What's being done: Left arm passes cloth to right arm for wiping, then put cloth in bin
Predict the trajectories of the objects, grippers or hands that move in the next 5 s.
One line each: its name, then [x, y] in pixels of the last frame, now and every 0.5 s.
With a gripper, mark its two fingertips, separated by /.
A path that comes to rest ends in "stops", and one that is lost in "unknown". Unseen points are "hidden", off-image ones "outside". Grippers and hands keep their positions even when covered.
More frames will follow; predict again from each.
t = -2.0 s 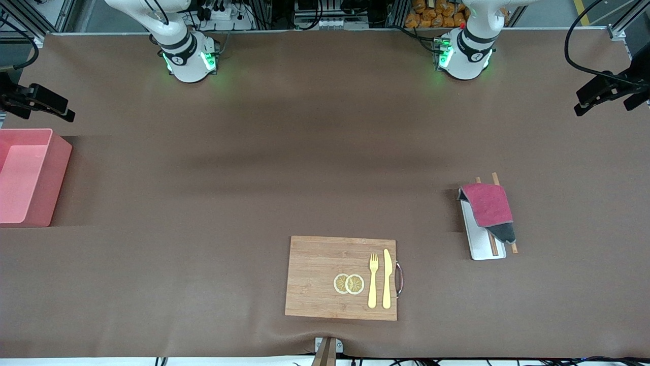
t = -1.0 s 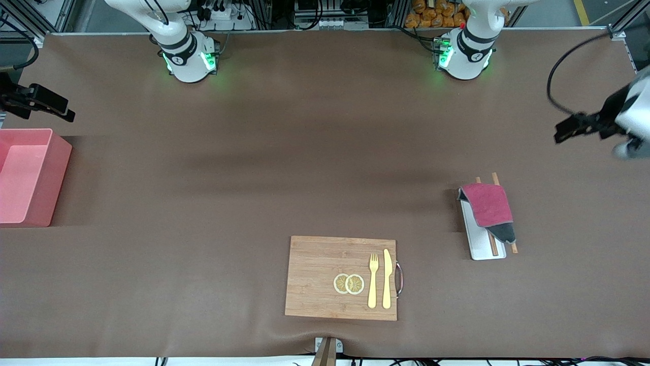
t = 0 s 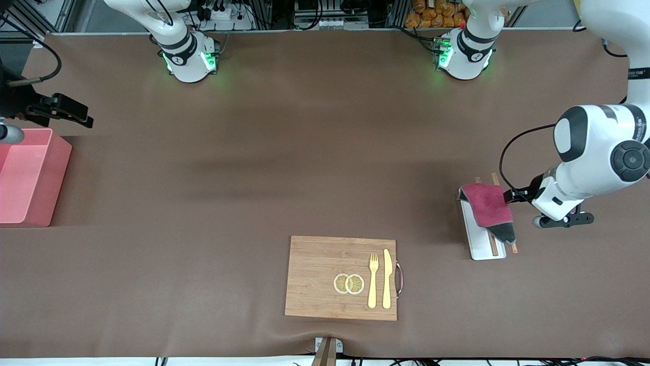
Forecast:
pink and grey cloth: [490, 208] [490, 208] [490, 208] [490, 208] [490, 210] [456, 204] [417, 197] [368, 196] [308, 202] [276, 207] [263, 207]
robot's left gripper: [507, 201]/[528, 199] [497, 206]/[512, 204] [496, 207]/[507, 206] [498, 208]/[506, 206] [502, 208]/[505, 207] [499, 209]/[500, 209] [439, 197]/[441, 197] [361, 191]/[362, 190] [305, 200]/[305, 199] [281, 203]/[281, 202] [271, 203]/[270, 202]
robot's right gripper: [50, 123]/[91, 124] [58, 126]/[98, 127] [108, 144]/[143, 141] [158, 163]/[189, 158] [174, 168]/[204, 166] [173, 172]/[200, 174] [184, 169]/[209, 174] [191, 168]/[213, 176] [200, 168]/[222, 179] [217, 173]/[237, 192] [221, 194]/[238, 214]

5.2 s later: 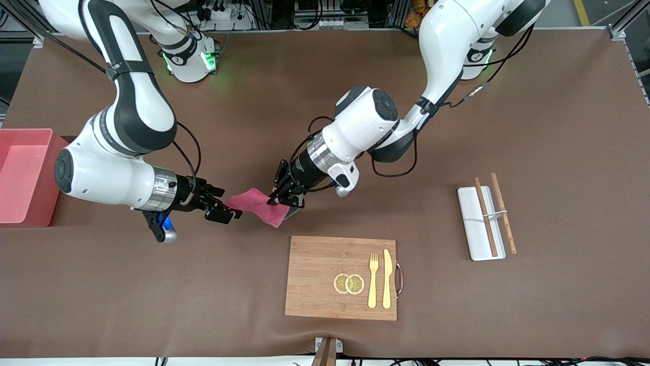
pink and grey cloth: [260, 206] [255, 206] [250, 206] [251, 202] [239, 198] [183, 197] [104, 199] [67, 202] [115, 209] [205, 218] [146, 199]
robot's left gripper: [269, 203]/[269, 201] [268, 202]/[267, 201] [265, 203]/[264, 196] [298, 231]/[289, 198] [363, 241]/[357, 203] [416, 245]/[415, 208] [476, 221]/[490, 193] [539, 172]/[573, 161] [549, 155]/[586, 146] stops
robot's right gripper: [223, 194]/[240, 214] [236, 194]/[246, 205] [241, 198]/[242, 198] [240, 196]/[240, 197] [226, 188]/[226, 189] [156, 200]/[157, 200] [67, 198]/[67, 198] [31, 197]/[31, 197] [101, 212]/[102, 212] [192, 221]/[193, 221] [163, 205]/[164, 204]

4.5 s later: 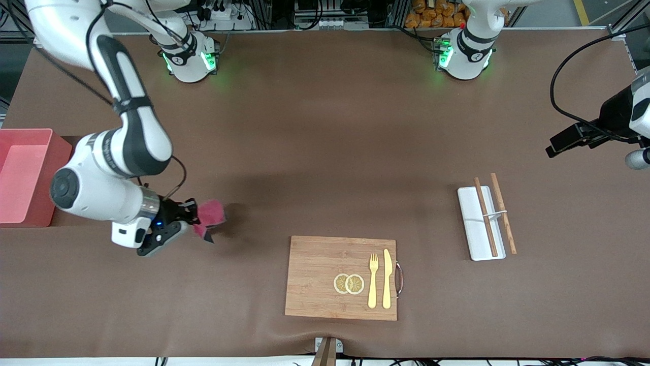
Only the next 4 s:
pink and grey cloth: [209, 219] [143, 198] [77, 177] [17, 159] [2, 162] [20, 175] [25, 179] stops
robot's right gripper: [195, 222]/[195, 221] [159, 203]/[159, 203] [61, 178]/[61, 178] outside outside outside outside/[26, 164] [40, 159]/[78, 149] [57, 123]/[96, 125]

